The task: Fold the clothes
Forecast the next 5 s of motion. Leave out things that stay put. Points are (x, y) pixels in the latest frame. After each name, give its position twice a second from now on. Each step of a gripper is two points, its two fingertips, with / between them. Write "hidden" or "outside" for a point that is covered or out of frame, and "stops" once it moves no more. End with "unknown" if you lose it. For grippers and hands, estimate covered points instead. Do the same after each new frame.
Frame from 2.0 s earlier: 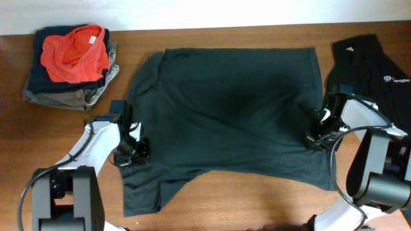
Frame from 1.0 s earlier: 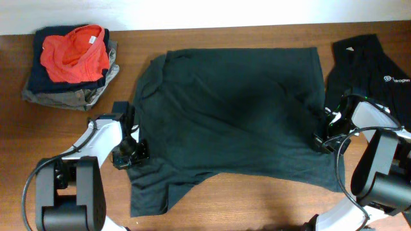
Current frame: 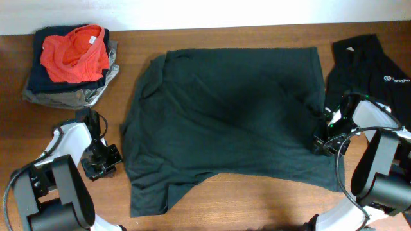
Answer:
robot's left gripper: (113, 176)/(113, 176) (113, 160)/(140, 151) (152, 189)/(175, 190) (158, 187)/(179, 189) (163, 191)/(177, 191) (172, 191)/(172, 191) (178, 197)/(178, 197) (186, 212)/(186, 212) (182, 204)/(188, 206) (176, 113)/(206, 121) (150, 86)/(180, 89)
robot's right gripper: (311, 150)/(315, 153) (288, 116)/(310, 126) (279, 115)/(302, 124) (279, 115)/(302, 124) (279, 115)/(302, 124) (279, 115)/(302, 124) (279, 114)/(302, 123) (279, 114)/(302, 123) (279, 114)/(302, 123) (278, 111)/(303, 120) (278, 105)/(303, 114)

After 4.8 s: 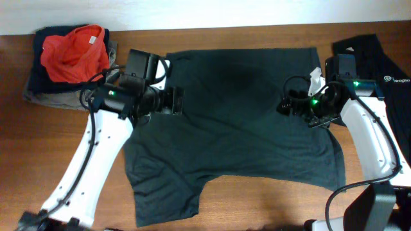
robot's left gripper: (151, 95)/(181, 98) (152, 70)/(178, 73) (145, 59)/(163, 61) (147, 65)/(162, 66) (151, 70)/(151, 70) (113, 64)/(138, 67) (122, 41)/(144, 44) (140, 54)/(157, 58) (141, 58)/(155, 61) (144, 58)/(146, 58) (137, 47)/(137, 47)
robot's right gripper: (278, 108)/(303, 117) (277, 106)/(303, 115) (277, 108)/(303, 117) (277, 108)/(303, 116) (277, 108)/(303, 116) (277, 108)/(303, 116) (278, 92)/(304, 98) (278, 94)/(304, 101) (277, 96)/(303, 104) stops

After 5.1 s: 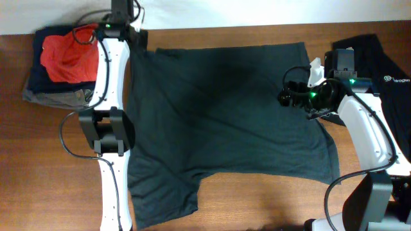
robot's left gripper: (135, 39)/(135, 39) (119, 35)/(145, 38) (124, 31)/(152, 34) (129, 52)/(156, 54) (129, 58)/(156, 60) (129, 59)/(156, 62) (130, 59)/(156, 62) (130, 59)/(156, 62) (131, 48)/(157, 50) (134, 54)/(158, 56) (143, 55)/(150, 55)
robot's right gripper: (279, 97)/(305, 104) (279, 96)/(305, 103) (283, 63)/(310, 69) (295, 39)/(322, 42) (292, 41)/(318, 43) (286, 47)/(310, 48) (286, 47)/(308, 47) (287, 48)/(302, 47) (291, 50)/(297, 50) (293, 52)/(297, 52) (296, 54)/(296, 54)

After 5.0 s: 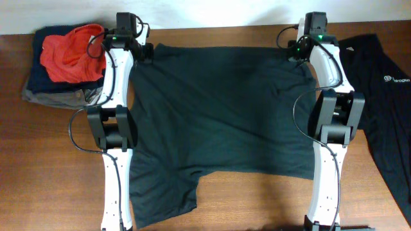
dark green t-shirt: (220, 119) (220, 121) (220, 123) (219, 130) (218, 133) (218, 137) stops
robot's left gripper: (143, 55)/(150, 55) (142, 53)/(145, 53) (142, 67)/(144, 67) (140, 73)/(140, 73) (146, 74)/(146, 74) (145, 88)/(145, 88) (136, 109)/(149, 109) (126, 96)/(155, 97) (139, 87)/(159, 87) (149, 97)/(164, 95) (151, 96)/(162, 95)
robot's right gripper: (296, 54)/(296, 54) (300, 57)/(300, 57) (309, 52)/(309, 52) (318, 72)/(318, 72) (319, 84)/(319, 84) (319, 87)/(319, 87) (315, 92)/(324, 94) (308, 90)/(332, 97) (306, 89)/(330, 95) (302, 88)/(327, 93) (302, 88)/(326, 93)

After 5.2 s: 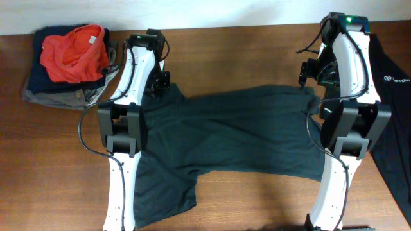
robot's left gripper: (157, 95)/(159, 95) (155, 80)/(155, 80) (160, 78)/(160, 78) (158, 122)/(158, 122) (174, 138)/(174, 138) (152, 135)/(182, 141) (133, 124)/(159, 122) (147, 130)/(150, 130) (142, 147)/(142, 147) (122, 158)/(130, 159) (133, 133)/(163, 130)
robot's right gripper: (302, 88)/(326, 93) (304, 88)/(325, 93) (304, 90)/(325, 95) (303, 92)/(324, 97) (303, 93)/(324, 98) (304, 91)/(325, 96) (301, 89)/(322, 95) (301, 89)/(322, 95) (301, 89)/(322, 95) (301, 90)/(322, 96) (291, 80)/(311, 87)

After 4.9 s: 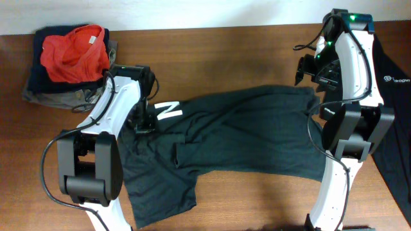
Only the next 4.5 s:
robot's left gripper: (125, 140)/(153, 139) (143, 128)/(171, 125) (144, 134)/(172, 131) (144, 135)/(172, 131) (146, 134)/(170, 132) (150, 132)/(167, 130) stops
robot's right gripper: (294, 83)/(314, 89) (284, 75)/(299, 82) (265, 83)/(279, 91) (260, 90)/(273, 99) (266, 99)/(274, 104) (279, 105)/(279, 105) (288, 107)/(288, 107) (288, 112)/(289, 112) (285, 123)/(302, 126) (301, 109)/(320, 117)

